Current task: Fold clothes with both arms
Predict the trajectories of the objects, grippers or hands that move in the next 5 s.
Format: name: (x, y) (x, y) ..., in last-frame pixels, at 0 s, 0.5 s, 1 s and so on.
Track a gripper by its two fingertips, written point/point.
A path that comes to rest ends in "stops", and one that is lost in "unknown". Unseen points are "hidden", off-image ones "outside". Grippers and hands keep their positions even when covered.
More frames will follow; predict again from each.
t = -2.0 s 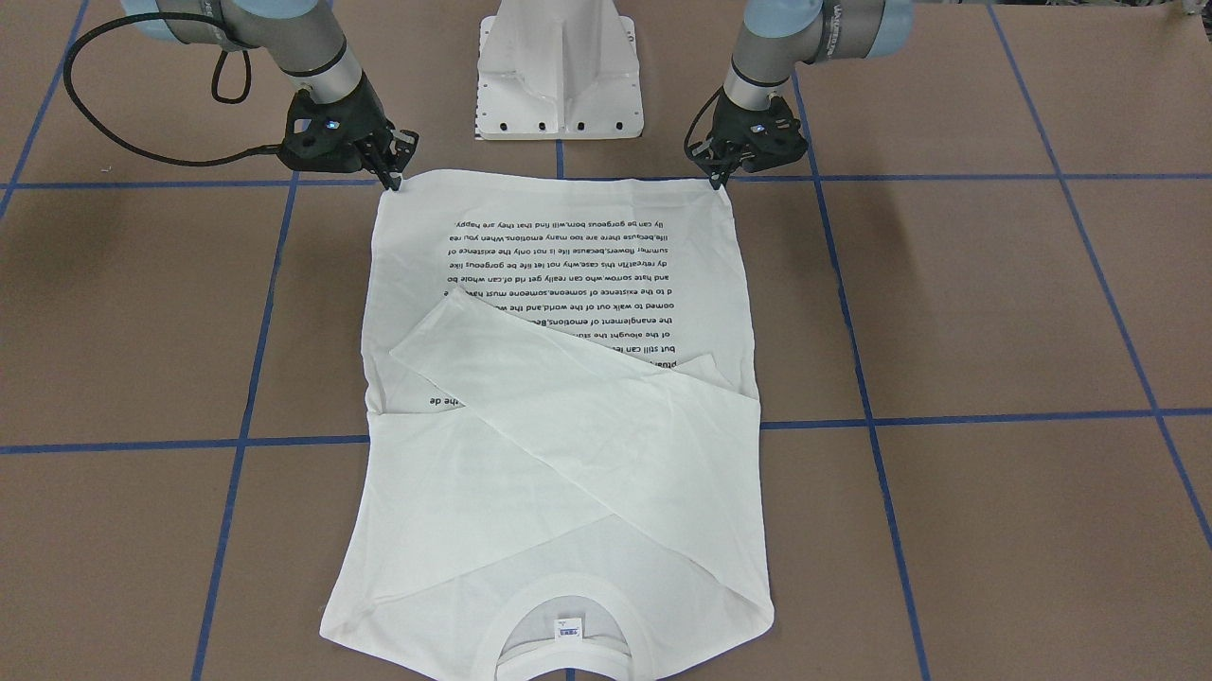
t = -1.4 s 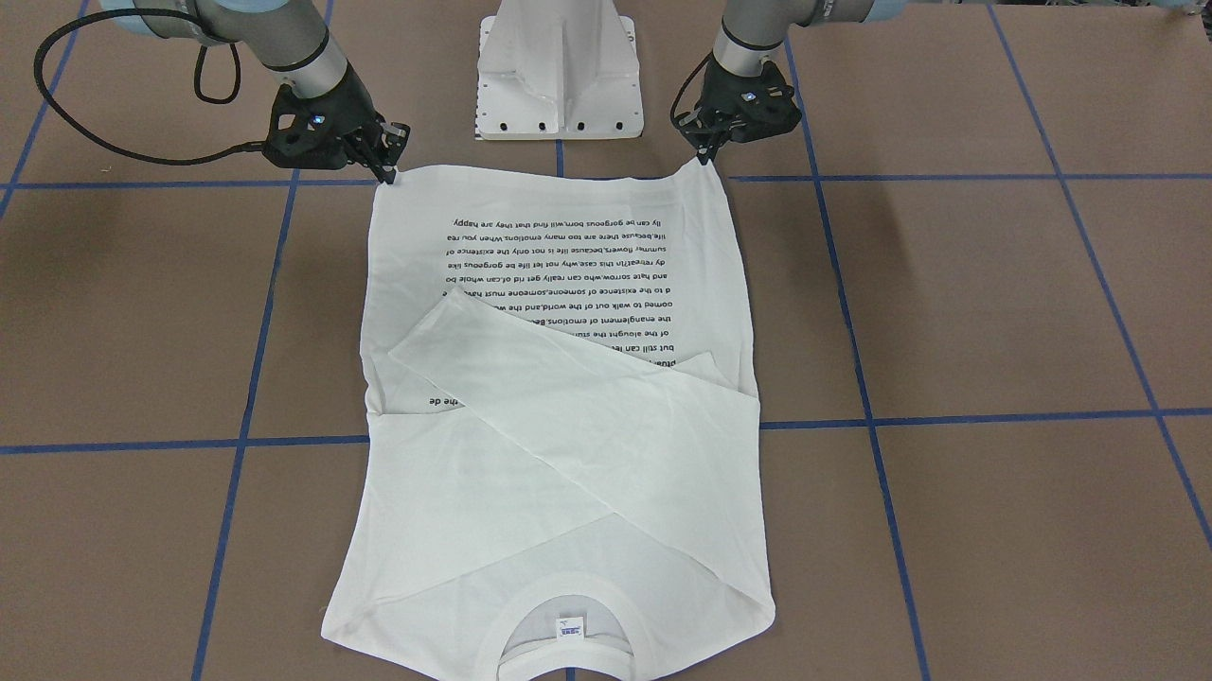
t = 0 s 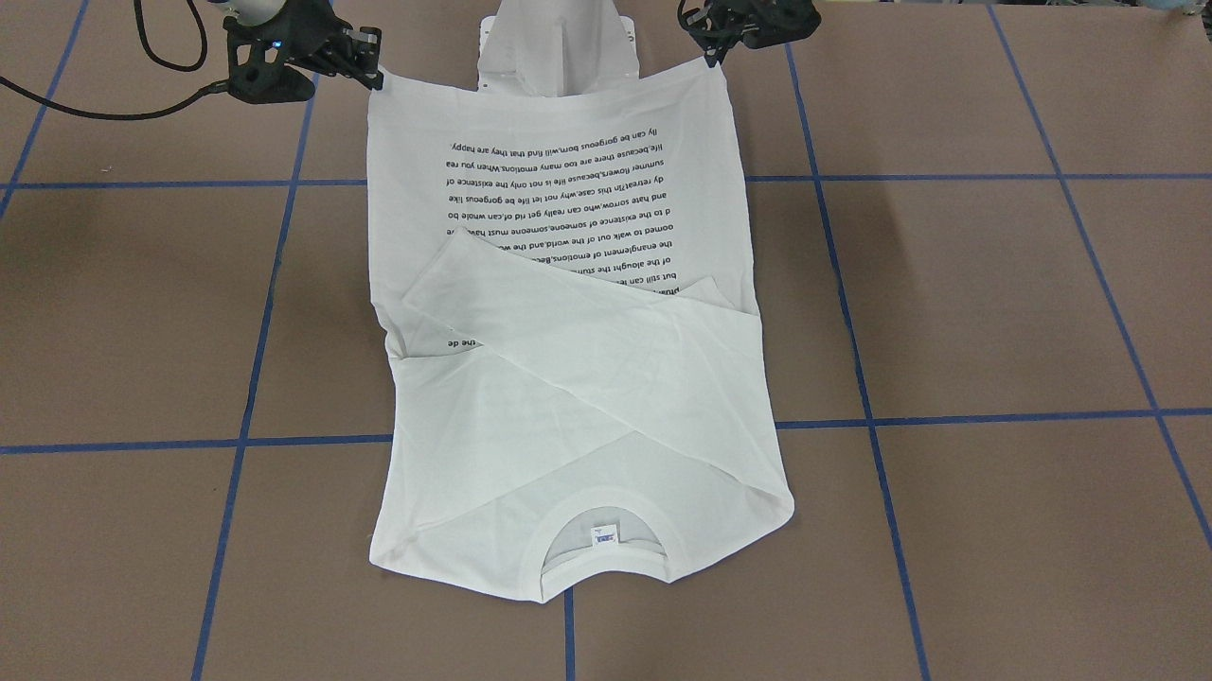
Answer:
white printed T-shirt: (572, 331) (575, 300) (578, 315) (581, 334) (583, 354) (585, 369) (587, 384) (586, 390) (584, 395) stops
robot's left gripper: (712, 63)/(710, 63) (713, 25)/(711, 26) (726, 83)/(724, 84) (766, 130)/(764, 131) (768, 171)/(766, 172) (802, 243)/(800, 244) (799, 288)/(796, 289) (801, 345)/(799, 345) (799, 382)/(797, 382) (810, 400)/(808, 401) (815, 404)/(813, 405)
robot's right gripper: (381, 83)/(379, 83) (382, 72)/(379, 72) (386, 112)/(383, 113) (376, 171)/(374, 171) (380, 216)/(377, 216) (379, 272)/(376, 272) (379, 331)/(377, 331) (389, 384)/(386, 384) (378, 423)/(375, 422) (366, 440)/(363, 439) (369, 447)/(366, 446)

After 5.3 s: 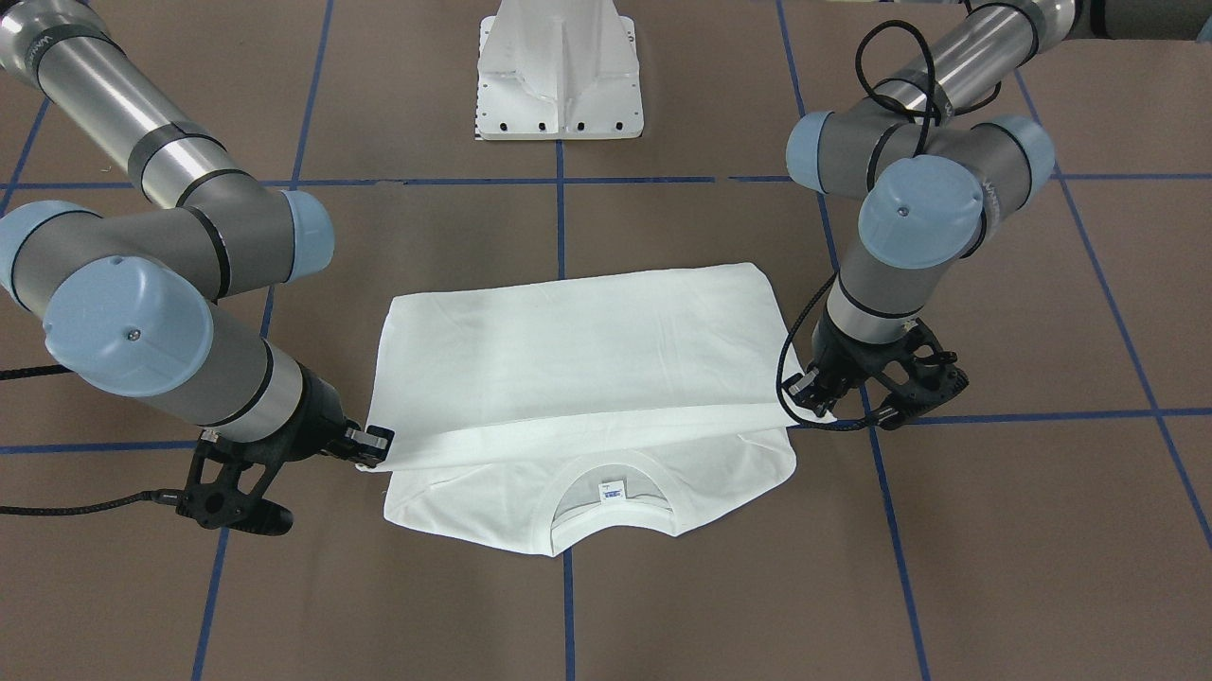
robot's left gripper: (819, 409)/(817, 410) (812, 425)/(810, 426) (809, 425)/(807, 426) (811, 425)/(807, 427) (834, 414)/(792, 439) (843, 383)/(781, 418) (839, 362)/(777, 399) (837, 359)/(776, 397) stops
robot's right gripper: (373, 458)/(370, 458) (370, 473)/(367, 473) (368, 481)/(366, 481) (383, 479)/(378, 478) (400, 486)/(352, 477) (412, 414)/(341, 407) (422, 349)/(356, 343) (425, 323)/(363, 318) (432, 309)/(381, 306) (431, 308)/(383, 305) (417, 310)/(389, 307)

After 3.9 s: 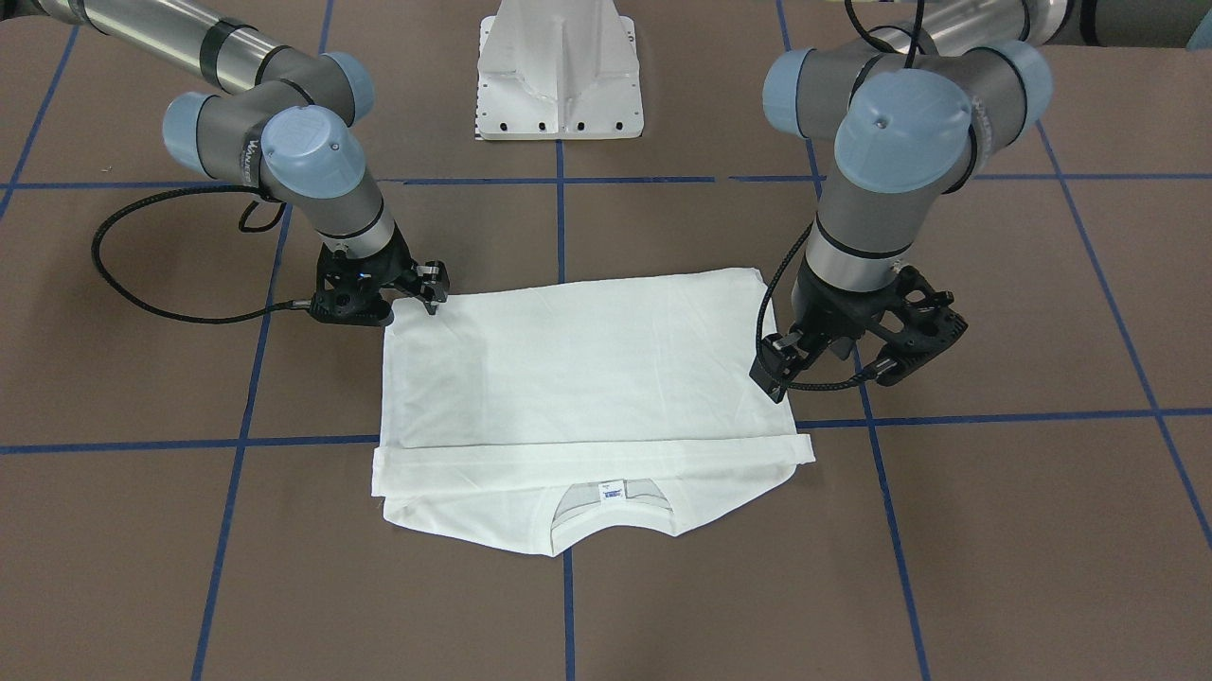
white printed T-shirt: (587, 403) (587, 403) (587, 403) (587, 403) (544, 388) (494, 333) (441, 257) (413, 219) stops
robot's left gripper: (836, 357)/(775, 395) (834, 353)/(772, 390) (834, 351)/(772, 389) (834, 349)/(772, 387) (841, 337)/(778, 376) (849, 335)/(786, 375) (851, 333)/(788, 373) (834, 317)/(770, 352) (734, 259)/(669, 281) (644, 209)/(586, 219) (632, 208)/(578, 220)
robot's right gripper: (432, 310)/(381, 307) (432, 308)/(383, 305) (420, 309)/(387, 307) (405, 306)/(404, 306) (362, 275)/(360, 275) (298, 203)/(297, 203) (346, 75)/(345, 75) (369, 41)/(353, 45) (437, 84)/(381, 99) (441, 120)/(375, 135) (439, 130)/(372, 145)

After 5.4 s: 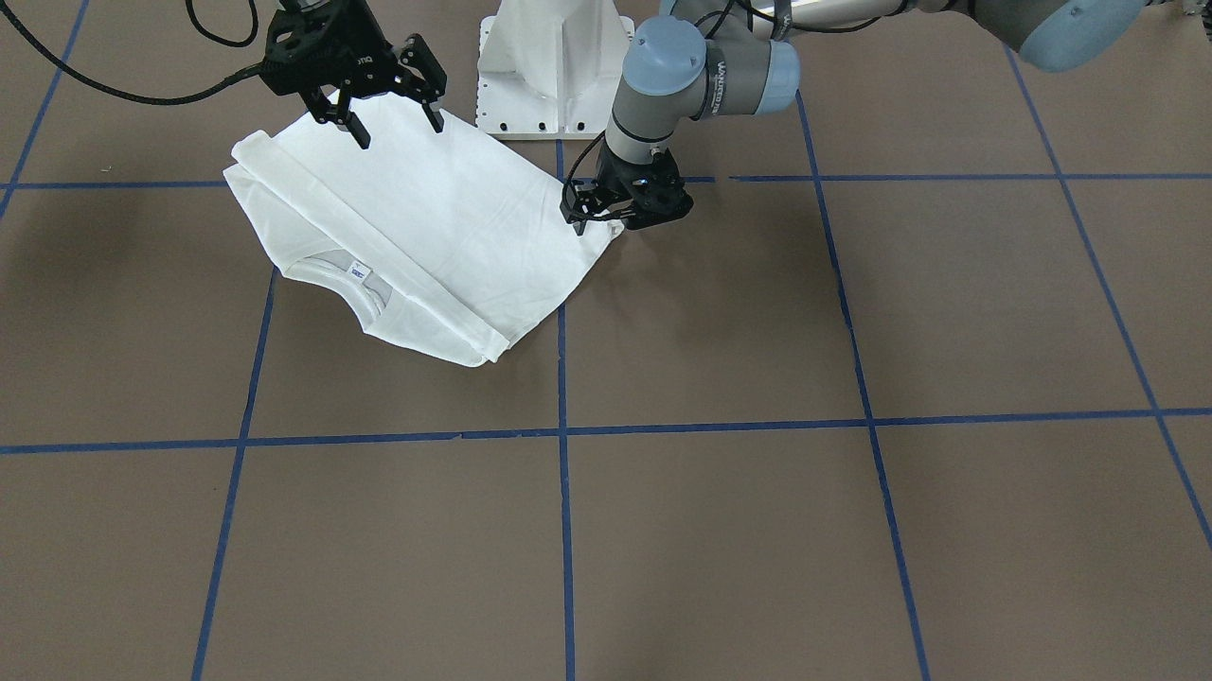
white printed T-shirt: (413, 221) (413, 221) (413, 221) (440, 247) (488, 294) (532, 339) (534, 361) (536, 383) (539, 398) stops
robot's left gripper: (631, 218)/(578, 231) (621, 223)/(583, 232) (597, 226)/(593, 227) (617, 258)/(615, 259) (681, 325)/(679, 326) (700, 406)/(698, 407) (672, 482)/(670, 483) (661, 517)/(659, 518) (657, 537)/(654, 538) (696, 543)/(656, 551) (770, 463)/(706, 470)
robot's right gripper: (439, 132)/(372, 147) (440, 132)/(372, 148) (430, 135)/(362, 150) (421, 141)/(353, 155) (415, 144)/(346, 158) (413, 150)/(344, 162) (408, 155)/(339, 167) (409, 157)/(339, 169) (411, 160)/(342, 171) (424, 179)/(355, 190) (459, 217)/(390, 228)

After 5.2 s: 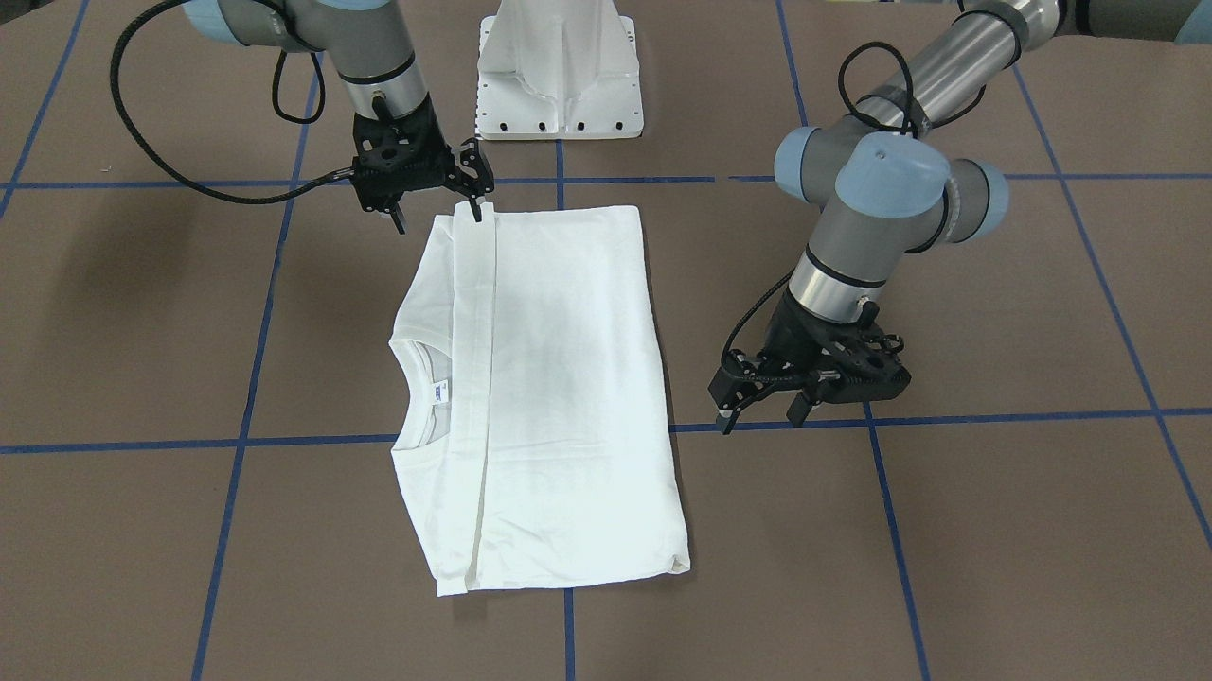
robot's left gripper: (787, 428)/(722, 434) (789, 338)/(720, 342) (783, 326)/(714, 330) (780, 325)/(712, 329) (779, 324)/(711, 328) (775, 322)/(706, 325) (767, 320)/(699, 323) (749, 313)/(681, 316) stops
robot's right gripper: (476, 220)/(408, 232) (513, 228)/(450, 242) (512, 225)/(453, 240) (503, 222)/(446, 237) (499, 226)/(443, 240) (491, 232)/(435, 247) (477, 240)/(419, 254) (424, 229)/(364, 243) (409, 224)/(347, 239) (472, 223)/(412, 242) (493, 203)/(442, 221)

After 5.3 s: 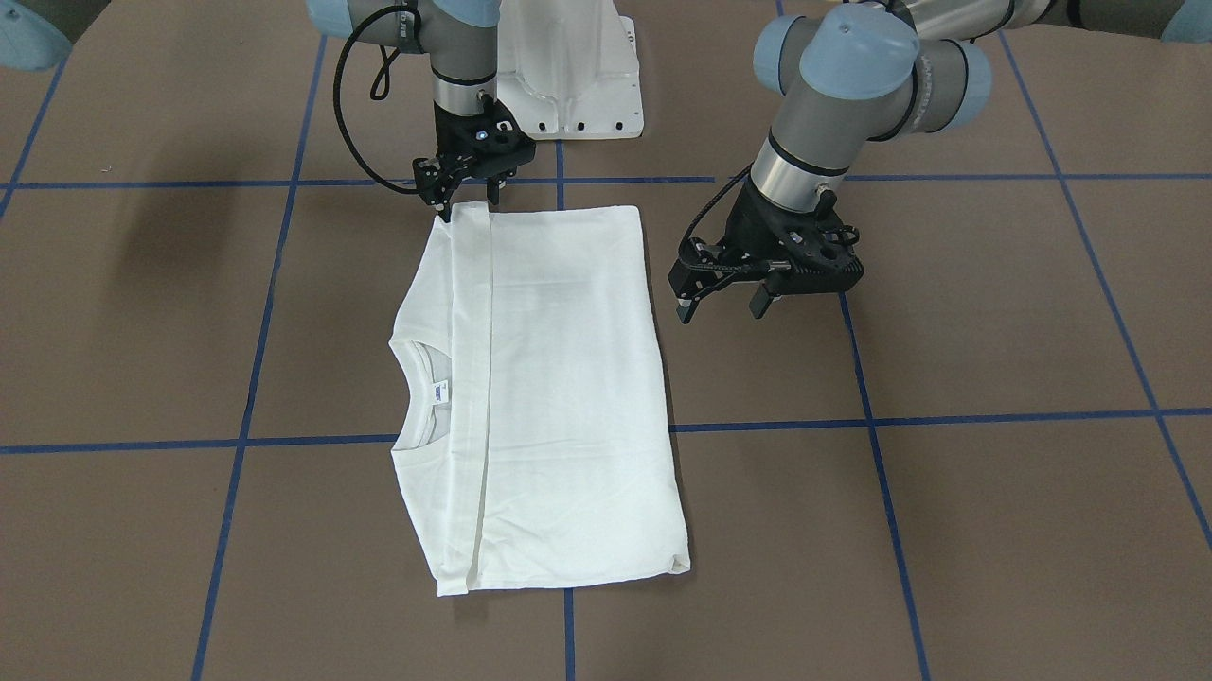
robot's right gripper: (492, 204)/(446, 221) (480, 214)/(462, 221) (467, 222)/(466, 223) (440, 218)/(438, 219) (429, 211)/(428, 212) (439, 212)/(403, 220) (459, 221)/(396, 235) (467, 238)/(406, 252) (463, 243)/(404, 257) (461, 244)/(401, 258) (443, 256)/(382, 269)

